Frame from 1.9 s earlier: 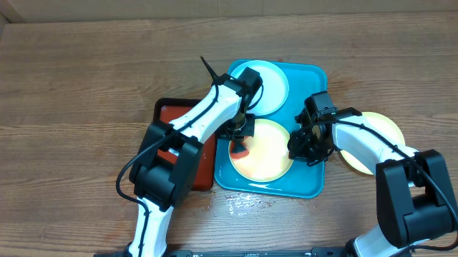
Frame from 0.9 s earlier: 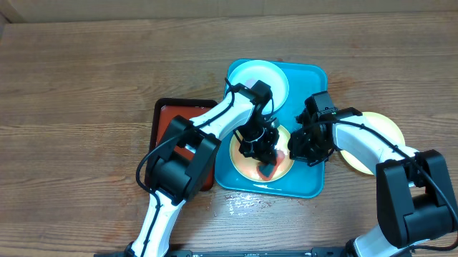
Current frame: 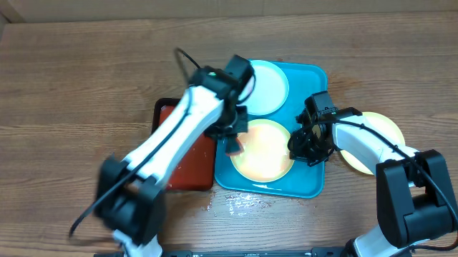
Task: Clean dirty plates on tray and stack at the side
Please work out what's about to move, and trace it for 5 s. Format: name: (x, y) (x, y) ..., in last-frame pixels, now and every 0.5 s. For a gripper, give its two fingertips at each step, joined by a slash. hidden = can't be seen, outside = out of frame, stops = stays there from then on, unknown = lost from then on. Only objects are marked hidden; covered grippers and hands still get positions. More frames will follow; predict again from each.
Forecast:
yellow plate: (262, 151) (265, 153) (261, 152) (227, 136) (194, 121) (188, 115) (189, 117) (190, 117) (192, 115) (198, 107) (285, 87)
green and red sponge: (233, 144) (208, 147) (188, 148) (188, 147) (188, 145) hidden hidden hidden hidden (188, 145) (188, 145)
robot's left gripper: (227, 133)/(228, 133) (181, 133)/(181, 133) (169, 133)/(186, 128) (125, 101)/(155, 83) (122, 108)/(157, 88) stops
robot's right gripper: (293, 160)/(293, 160) (293, 159)/(293, 159) (302, 154)/(302, 154) (254, 108)/(255, 108) (232, 111)/(232, 111) (234, 110)/(234, 110) (231, 113)/(231, 113) (232, 113)/(232, 113) (233, 112)/(233, 112) (233, 110)/(233, 110) (305, 92)/(305, 92)

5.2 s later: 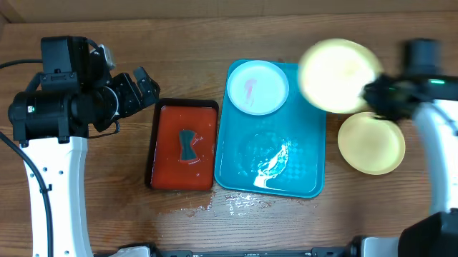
yellow plate: (341, 76) (376, 137) (371, 141) stops
robot's left gripper: (123, 108)/(157, 88) (123, 108)/(158, 88) (123, 108)/(158, 88) (123, 108)/(158, 88) (123, 108)/(158, 88) (123, 108)/(158, 88) (123, 108)/(158, 88) (123, 108)/(158, 88) (123, 108)/(158, 88) (133, 78)/(175, 74) (131, 108)/(175, 117)
robot's right gripper: (373, 106)/(373, 106) (394, 167)/(394, 168) (369, 114)/(382, 125) (296, 136)/(326, 131) (319, 128)/(358, 111) (320, 155)/(360, 141) (308, 158)/(344, 143) stops

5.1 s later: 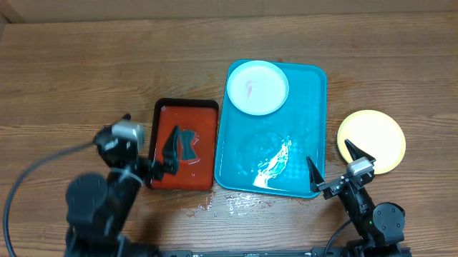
robot's left gripper: (130, 117)/(174, 126) (131, 142)/(173, 151) (143, 148)/(180, 156) (143, 148)/(180, 156) (143, 148)/(180, 156) (143, 148)/(180, 156) (143, 148)/(180, 156) (143, 148)/(180, 156) (158, 145)/(194, 162) (150, 143)/(186, 150) (162, 148)/(191, 142)
robot's right gripper: (308, 157)/(344, 142) (308, 157)/(344, 142) (308, 157)/(344, 142) (308, 157)/(344, 142) (308, 157)/(344, 142) (308, 157)/(344, 142) (302, 161)/(337, 142) (308, 141)/(343, 124) (290, 131)/(317, 118) (294, 117)/(320, 116) (291, 115)/(314, 118)

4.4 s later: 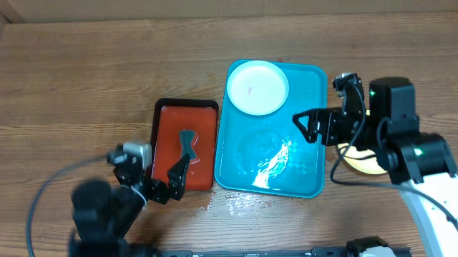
light blue plate: (258, 87) (258, 87) (258, 87) (258, 87) (258, 87) (261, 110) (264, 126) stops
green and red sponge: (188, 145) (188, 145) (188, 146) (185, 139) (181, 128) (198, 124) (224, 126) (253, 135) (261, 129) (271, 127) (258, 128)
robot's left gripper: (150, 145)/(187, 156) (160, 143)/(192, 139) (175, 155)/(192, 151) (184, 148)/(184, 148) (179, 128)/(179, 128) (184, 122)/(184, 122) (247, 123)/(247, 123) (239, 133)/(239, 133) (252, 118)/(252, 118) (279, 133)/(279, 133) (254, 142)/(254, 142)
robot's right gripper: (295, 119)/(321, 116) (292, 112)/(315, 115) (291, 116)/(313, 119) (297, 96)/(315, 98) (284, 98)/(298, 100) (288, 126)/(288, 126) (294, 138)/(294, 138) stops

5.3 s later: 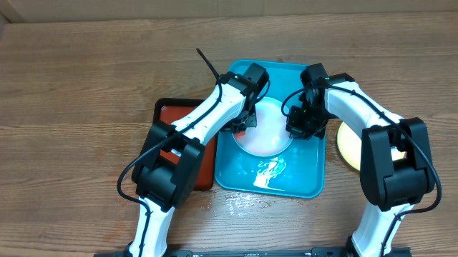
light blue plate: (263, 127) (268, 123) (271, 124) (269, 128) (265, 129) (264, 129) (266, 130) (267, 131) (261, 113) (204, 114) (192, 107)
green and red sponge: (241, 127) (261, 116) (281, 119) (279, 131) (259, 141) (229, 131) (200, 124) (190, 143) (188, 144) (188, 144) hidden
robot's left gripper: (234, 126)/(234, 126) (254, 114)/(254, 114) (288, 123)/(288, 123) (285, 145)/(285, 145) (253, 147)/(253, 147) (228, 133)/(228, 133) (194, 127)/(194, 127) (176, 140)/(197, 135) (157, 114)/(195, 103) (102, 115)/(143, 94) (95, 127)/(138, 106)
robot's right gripper: (293, 139)/(293, 139) (298, 139)/(299, 139) (300, 138)/(301, 139) (299, 139)/(299, 139) (295, 140)/(295, 140) (295, 141)/(295, 141) (297, 142)/(297, 142) (298, 143)/(298, 143) (300, 119)/(300, 119) (236, 110)/(236, 110) (232, 103)/(232, 103)

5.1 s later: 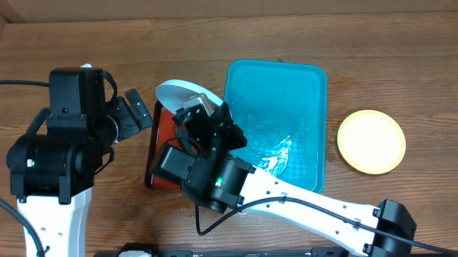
light blue plate: (192, 105) (195, 101) (203, 96) (211, 92) (246, 87) (361, 94) (364, 137) (371, 141) stops
robot's left gripper: (96, 126)/(139, 105) (103, 124)/(145, 105) (102, 126)/(144, 107) (101, 126)/(143, 107) (101, 126)/(143, 106) (101, 126)/(143, 107) (101, 129)/(143, 110) (100, 133)/(143, 114) (84, 153)/(131, 132) (85, 152)/(132, 131) (87, 149)/(133, 129)
robot's right gripper: (232, 103)/(232, 103) (233, 102)/(233, 102) (233, 101)/(233, 101) (233, 102)/(233, 102) (281, 78)/(282, 78) (397, 128)/(397, 128) (391, 165)/(391, 165) (383, 143)/(398, 162) (350, 133)/(384, 138) (337, 144)/(372, 142) (326, 149)/(366, 128)

